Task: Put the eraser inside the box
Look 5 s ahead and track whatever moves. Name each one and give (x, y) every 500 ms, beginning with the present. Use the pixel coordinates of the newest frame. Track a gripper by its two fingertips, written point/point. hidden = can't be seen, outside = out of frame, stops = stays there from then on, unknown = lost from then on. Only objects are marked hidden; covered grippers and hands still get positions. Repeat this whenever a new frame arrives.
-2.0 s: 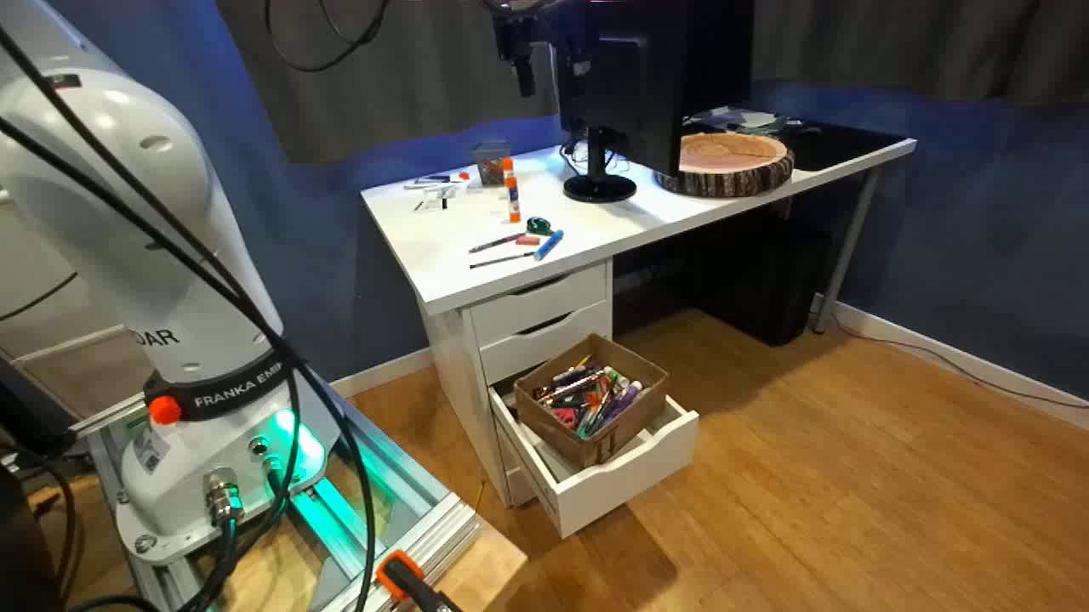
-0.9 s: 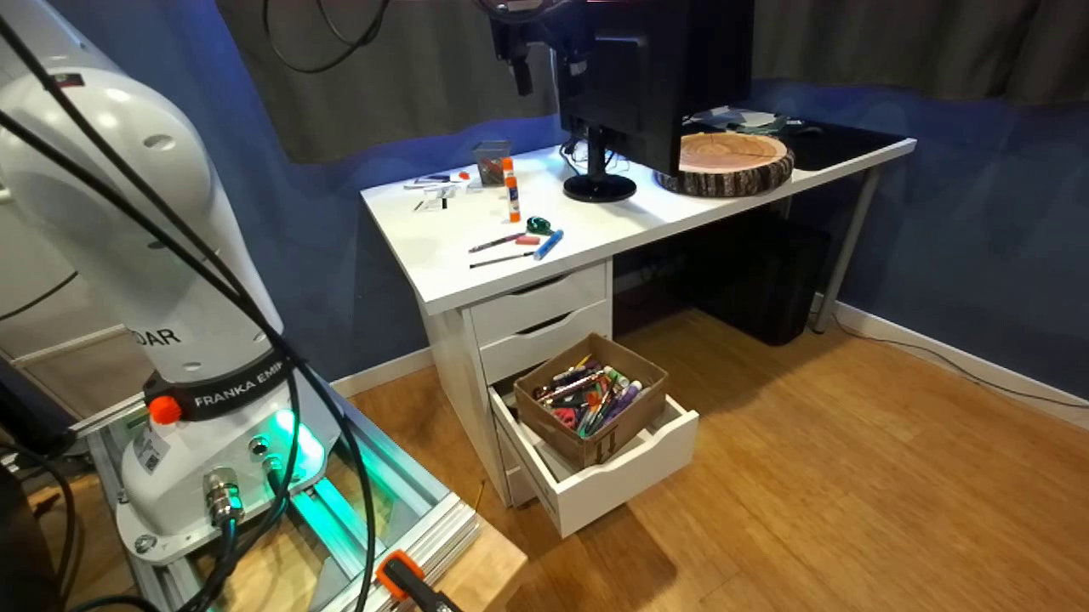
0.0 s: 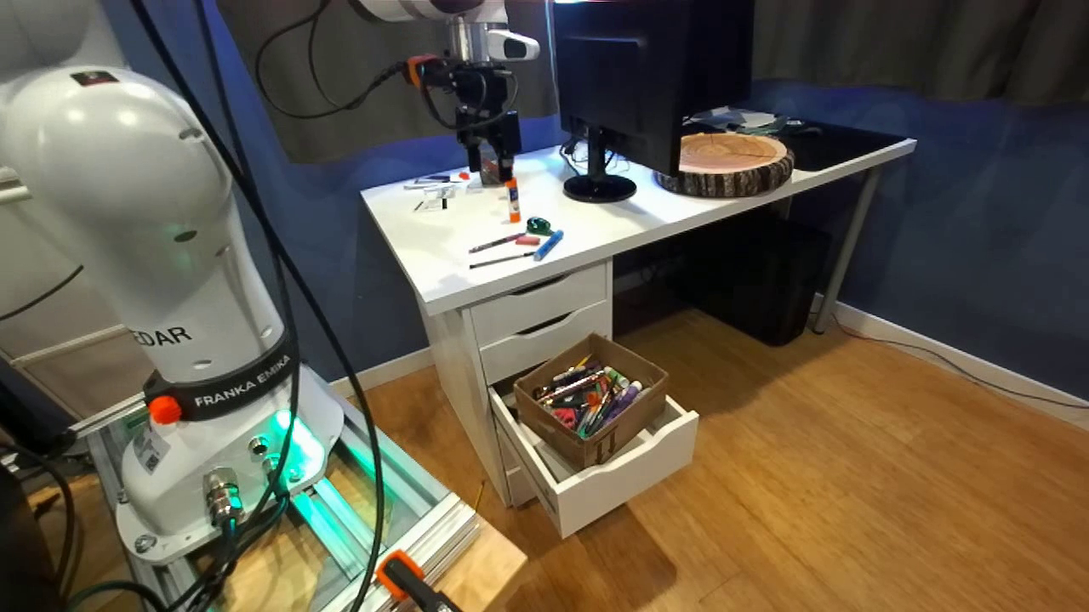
gripper: (507, 180)/(479, 171) (511, 193)/(483, 183) (503, 211)/(491, 193) (499, 223)/(503, 205) (497, 227)/(510, 211) (502, 236)/(515, 220) (513, 241)/(526, 226) (521, 245)/(533, 230) (523, 247)/(531, 237) (523, 241)/(525, 240) (527, 238)/(527, 238)

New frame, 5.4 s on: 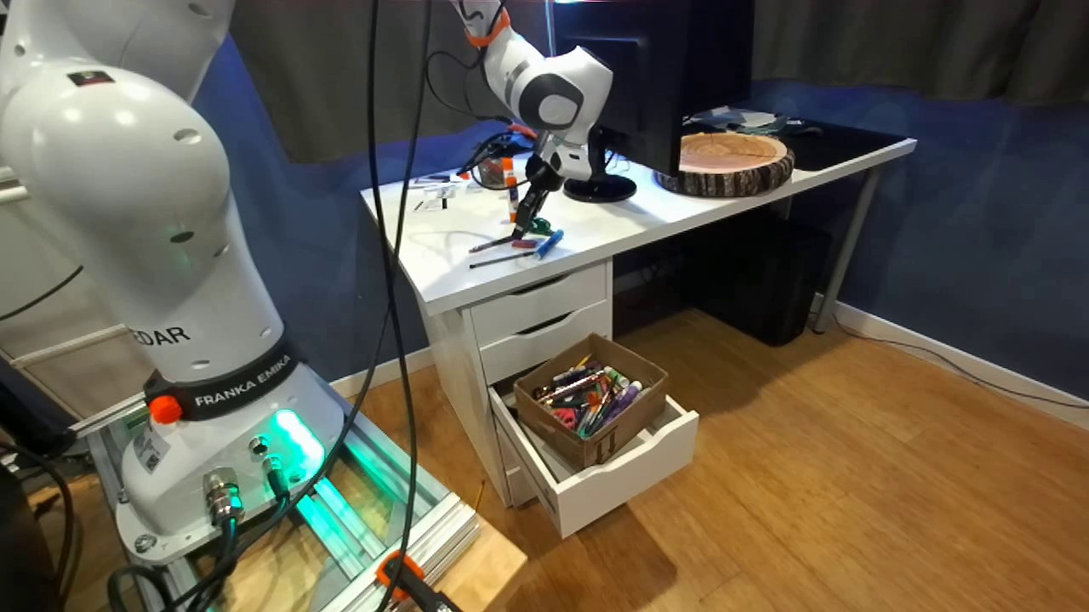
pink eraser: (524, 245) (524, 245) (524, 246) (524, 247) (524, 242) (527, 222) (543, 244) (561, 281) (561, 288) (571, 327) (589, 352)
gripper: (518, 238)/(524, 232) (513, 243)/(526, 229) (512, 251)/(525, 238) (516, 251)/(523, 244) (519, 248)/(523, 244) (524, 219)/(527, 214) (536, 239)/(540, 235) (554, 283)/(560, 278) (553, 287)/(560, 283) (564, 329)/(569, 325) (585, 351)/(589, 347)

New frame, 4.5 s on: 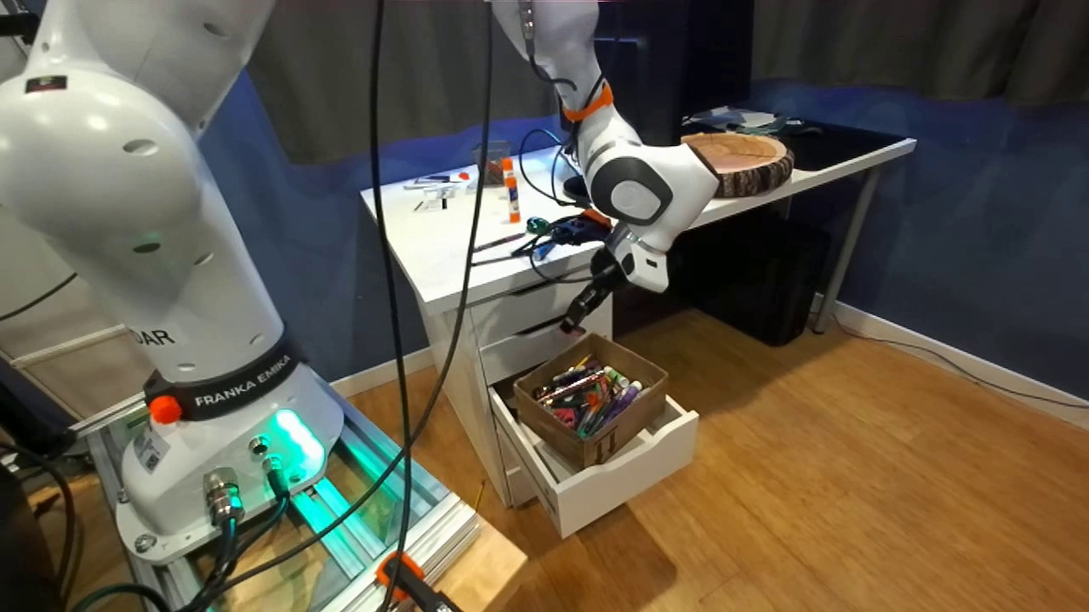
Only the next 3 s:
pink eraser: (572, 330) (589, 353) (589, 369) (594, 379) stops
gripper: (565, 331)/(571, 327) (585, 352)/(590, 348) (588, 372)/(592, 367) (591, 383)/(596, 379) (597, 383)/(607, 372) (609, 352)/(618, 330) (616, 345)/(608, 314)

